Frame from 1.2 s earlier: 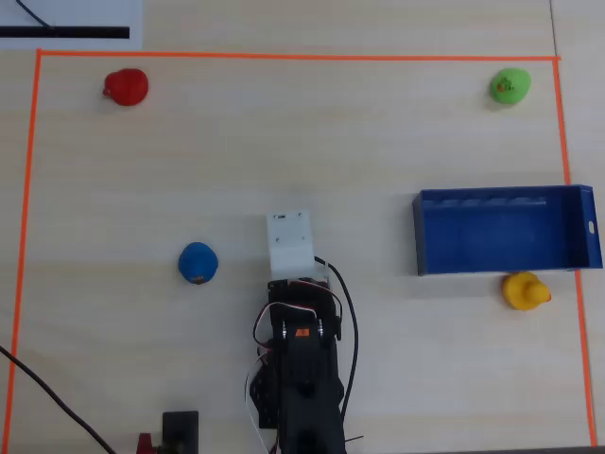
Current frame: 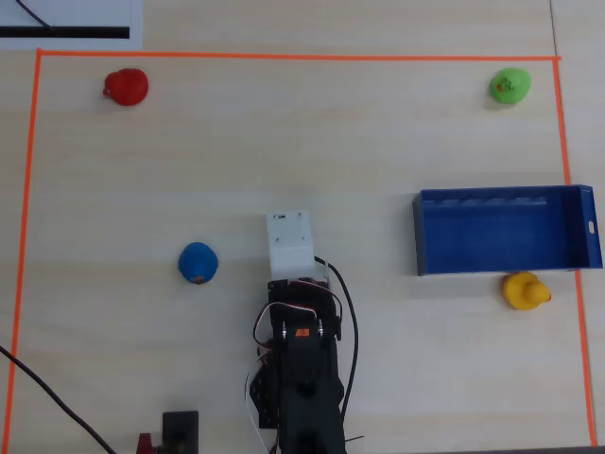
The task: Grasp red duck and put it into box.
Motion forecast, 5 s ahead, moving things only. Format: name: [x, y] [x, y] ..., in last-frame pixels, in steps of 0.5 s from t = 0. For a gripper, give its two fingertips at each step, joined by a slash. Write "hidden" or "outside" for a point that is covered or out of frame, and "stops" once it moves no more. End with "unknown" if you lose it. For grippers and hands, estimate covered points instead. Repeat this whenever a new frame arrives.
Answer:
gripper: [298, 282]/[292, 282] [298, 282]/[292, 282] [298, 282]/[289, 282] [292, 236]/[292, 236] [217, 137]/[200, 140] [167, 91]/[146, 94] [123, 113]/[93, 123] [142, 80]/[112, 89] [128, 76]/[98, 86] [123, 75]/[93, 85] [119, 75]/[106, 81]

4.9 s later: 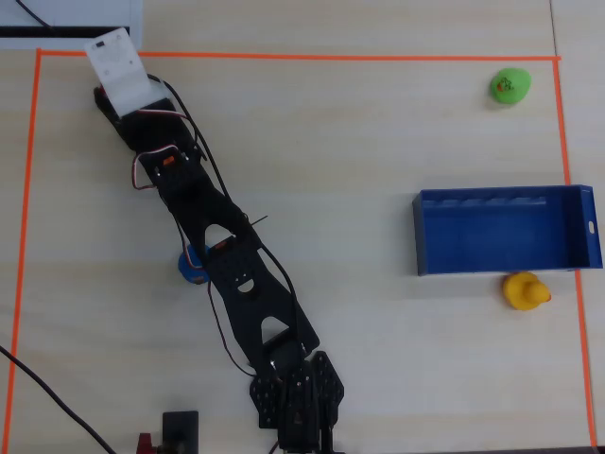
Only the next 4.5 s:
red duck: [119, 86] hidden hidden hidden hidden hidden [477, 247] stops
gripper: [122, 74]/[101, 81] [128, 64]/[120, 66] [339, 51]/[330, 47] [534, 218]/[530, 211] [500, 231]/[492, 221] [518, 194]/[513, 181] [311, 131]/[311, 131] [298, 277]/[298, 277] [297, 282]/[297, 282] [296, 282]/[288, 283]

